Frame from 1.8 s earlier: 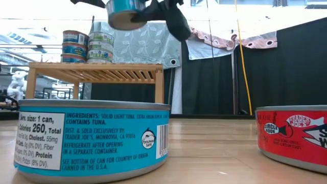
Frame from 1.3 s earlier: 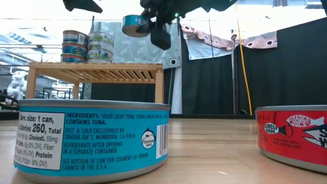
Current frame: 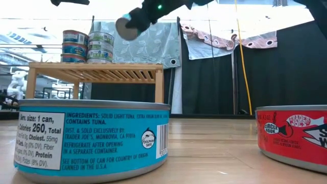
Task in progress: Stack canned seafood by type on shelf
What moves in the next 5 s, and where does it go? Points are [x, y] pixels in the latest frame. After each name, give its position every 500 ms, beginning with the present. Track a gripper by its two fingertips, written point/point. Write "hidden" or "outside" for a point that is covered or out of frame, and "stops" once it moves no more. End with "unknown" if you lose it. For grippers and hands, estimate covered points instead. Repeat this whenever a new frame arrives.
teal tuna can: [129, 27] [129, 50] [129, 56] [127, 57] [128, 57] [129, 57] [128, 60] [126, 63] stops
robot's right gripper: [128, 25]/[131, 23] [128, 48]/[132, 45] [127, 56]/[130, 53] [122, 51]/[127, 48] [121, 50]/[126, 47] [125, 51]/[129, 47] [123, 55]/[128, 50] [116, 55]/[124, 51] [119, 43]/[128, 41] [129, 62]/[131, 61] [130, 58]/[130, 58]

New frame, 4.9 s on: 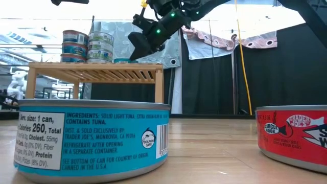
robot's left gripper: [89, 2]/outside outside outside outside outside stops
robot's right gripper: [131, 59]/[131, 59] [159, 16]/[159, 16] outside outside outside outside outside outside outside outside outside

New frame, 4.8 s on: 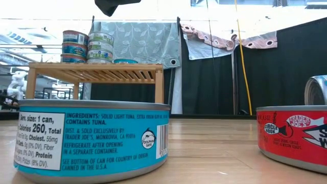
teal tuna can: [323, 100] [320, 101] [318, 102] [303, 104] [303, 104] [303, 104] [297, 98] [251, 63] [181, 28] [150, 38] [128, 45]
robot's left gripper: outside outside outside outside outside outside outside outside outside [77, 2]/outside [79, 1]/outside
robot's right gripper: outside outside outside outside [289, 82]/[314, 76] [300, 106]/[321, 100] [309, 106]/[316, 102] [236, 59]/[241, 58] [164, 8]/[168, 7] [131, 23]/[132, 19] [126, 47]/[127, 42]

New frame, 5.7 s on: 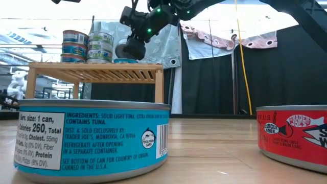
teal tuna can: [127, 49] [126, 50] [126, 52] [127, 55] [128, 57] stops
teal tuna can: [92, 141] [92, 141] [92, 141] [92, 141] [92, 141] [92, 141] [92, 141] [98, 140] [107, 138] [116, 136] [129, 133]
robot's left gripper: [81, 1]/outside [81, 1]/outside [81, 1]/outside [81, 0]/outside outside outside [31, 27]/outside [37, 40]/outside [44, 27]/outside [46, 39]/outside [44, 30]/outside
robot's right gripper: [125, 49]/[127, 44] [119, 50]/[125, 43] [116, 49]/[124, 45] [116, 14]/[124, 16] outside/[222, 16] outside/[282, 3] [130, 71]/[135, 75] [171, 101]/[171, 101] [167, 114]/[168, 114] [179, 122]/[179, 122] [181, 106]/[181, 106]

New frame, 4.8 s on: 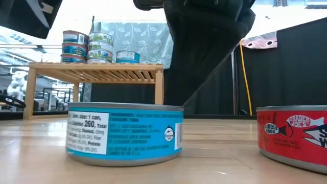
teal tuna can: [125, 134] [139, 132] [152, 128] [168, 119] [192, 98] [186, 99] [184, 99] [184, 99] [183, 100] [188, 99] [195, 99]
red Trader Joe's can: [311, 138] [311, 138] [311, 138] [311, 138] [311, 138] [319, 139] stops
robot's left gripper: [44, 31]/outside [45, 27]/outside [45, 26]/outside [63, 17]/outside [83, 10]/outside [117, 26]/[71, 26] [131, 32]/[91, 38] [146, 41]/[110, 64] [162, 47]/[142, 58] [178, 48]/[154, 49] [189, 60]/[153, 68]
robot's right gripper: [180, 120]/[180, 120] [193, 95]/[193, 95] [203, 111]/[203, 111] [216, 112]/[216, 112] [220, 123]/[220, 123] [218, 145]/[218, 145] [224, 76]/[224, 76] [200, 84]/[200, 84] [204, 42]/[204, 42] [231, 2]/[231, 2] outside

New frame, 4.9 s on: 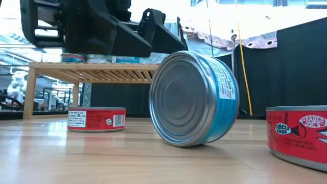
teal tuna can: [194, 99] [197, 99] [191, 81] [170, 41] [141, 9] [133, 26] [131, 37] [129, 43] stops
robot's left gripper: [183, 50]/[148, 54] [203, 78]/[172, 94] [195, 84]/[175, 95] [160, 8]/[150, 12] outside/[137, 2] [131, 19]/[131, 26] [132, 34]/[131, 41] [128, 36]/[128, 43] [128, 40]/[126, 47] [128, 36]/[126, 50] [127, 36]/[124, 49]

